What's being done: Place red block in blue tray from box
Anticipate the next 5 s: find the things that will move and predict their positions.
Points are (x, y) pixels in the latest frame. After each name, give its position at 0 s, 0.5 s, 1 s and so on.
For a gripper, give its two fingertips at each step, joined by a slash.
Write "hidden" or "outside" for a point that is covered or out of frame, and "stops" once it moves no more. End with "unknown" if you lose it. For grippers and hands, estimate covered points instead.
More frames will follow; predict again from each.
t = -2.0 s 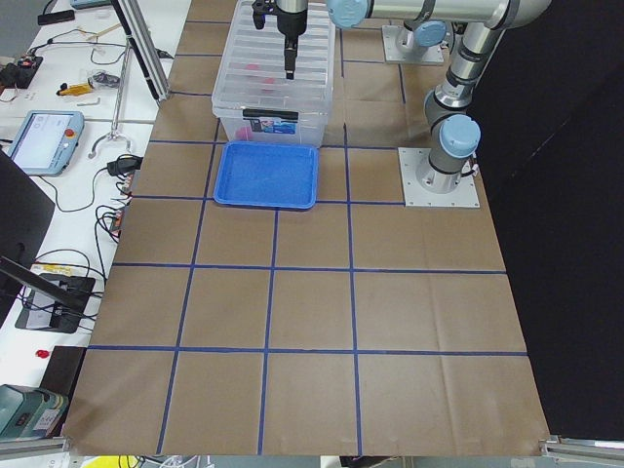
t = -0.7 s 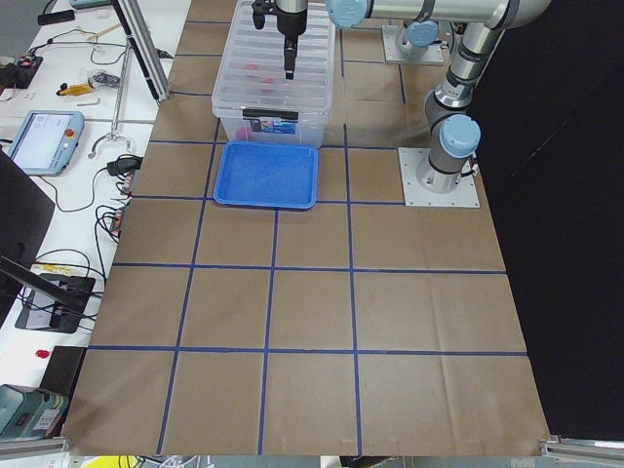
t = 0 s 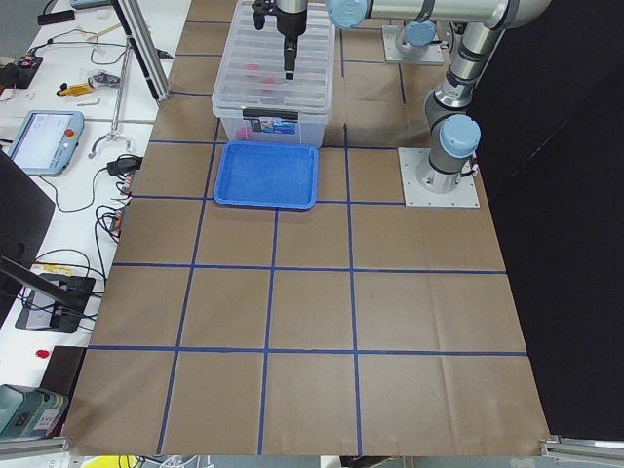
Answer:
clear plastic box lid: (278, 51) (278, 50) (278, 47) (279, 43) (281, 33) (283, 23) (283, 19) stops
black two-finger gripper: (290, 79)/(291, 68) (290, 79)/(291, 68) (290, 79)/(291, 68) (290, 79)/(291, 68) (289, 79)/(292, 67) (288, 80)/(293, 65) (283, 81)/(298, 65) (277, 85)/(300, 72) (271, 90)/(300, 83) (266, 94)/(297, 91) (263, 96)/(292, 95)

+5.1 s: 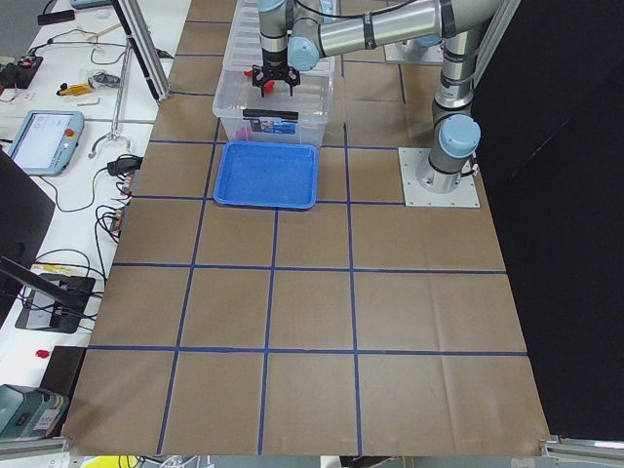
red block: hidden hidden hidden hidden hidden hidden hidden (272, 86) (266, 115) (263, 151) (262, 171)
black two-finger gripper: (262, 97)/(292, 96) (260, 104)/(288, 104) (259, 115)/(285, 115) (266, 120)/(278, 120) (268, 117)/(279, 117) (267, 107)/(279, 107) (266, 97)/(279, 97) (264, 86)/(279, 86) (259, 115)/(274, 115) (257, 151)/(271, 151) (256, 162)/(273, 162)

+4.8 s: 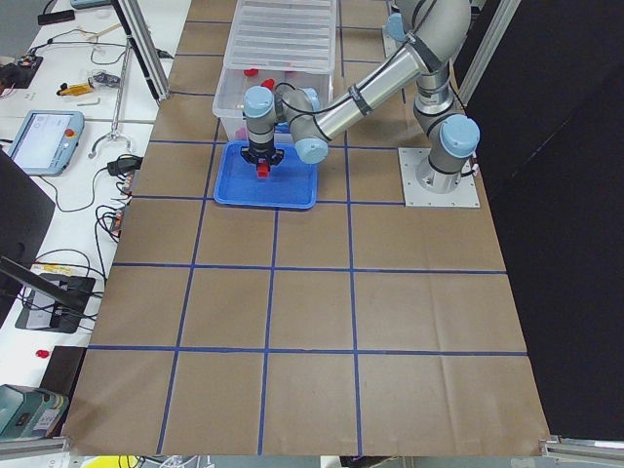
clear plastic box lid: (284, 18) (284, 18) (284, 18) (283, 20) (283, 23) (282, 27) (281, 31) (281, 35) (279, 40) (279, 44) (278, 47)
black two-finger gripper: (256, 170)/(270, 170) (255, 154)/(275, 153) (253, 138)/(281, 137) (256, 120)/(282, 116) (261, 102)/(281, 91) (267, 83)/(279, 67) (273, 73)/(279, 56) (279, 69)/(280, 55) stops

